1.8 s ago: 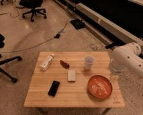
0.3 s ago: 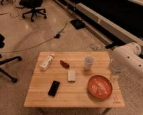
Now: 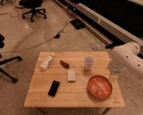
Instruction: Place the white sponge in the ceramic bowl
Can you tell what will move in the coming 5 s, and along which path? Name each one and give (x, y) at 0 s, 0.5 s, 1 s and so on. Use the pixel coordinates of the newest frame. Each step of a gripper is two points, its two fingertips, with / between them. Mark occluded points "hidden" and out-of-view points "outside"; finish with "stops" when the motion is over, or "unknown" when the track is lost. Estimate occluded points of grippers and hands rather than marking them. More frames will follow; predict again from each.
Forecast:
robot's right gripper: (107, 81)/(104, 67) (106, 80)/(102, 67) (99, 79)/(95, 67) (94, 80)/(88, 67) (92, 81)/(86, 69) (90, 80)/(85, 69) (92, 81)/(87, 71) (92, 82)/(87, 72) (90, 83)/(85, 74) (92, 84)/(87, 75) (88, 84)/(83, 75)

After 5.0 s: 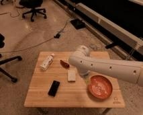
robot's right gripper: (88, 84)/(83, 75) (84, 82)/(79, 74) (82, 82)/(77, 74) (81, 82)/(74, 72) (79, 82)/(73, 72) (79, 82)/(73, 72) (78, 82)/(72, 72) (77, 82)/(72, 72) (77, 82)/(72, 71) stops

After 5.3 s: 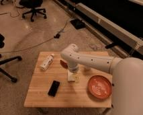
white sponge: (71, 76) (71, 76) (71, 76) (71, 76) (71, 76) (71, 76) (72, 76) (75, 76) (79, 76) (82, 76) (85, 76)
robot's right gripper: (76, 82)/(72, 71) (76, 83)/(71, 72) (74, 84)/(70, 73) (73, 85)/(69, 73) (71, 81)/(69, 76) (71, 79)/(70, 78) (72, 78)/(72, 78) (77, 76)/(76, 76) (81, 75)/(81, 74) (86, 75)/(85, 74) (89, 76)/(89, 75)

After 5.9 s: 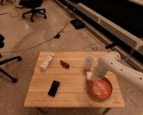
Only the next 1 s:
white sponge: (91, 76) (91, 77) (96, 84)
robot's right gripper: (92, 81)/(90, 73) (93, 82)/(92, 74) (95, 77)/(95, 76)

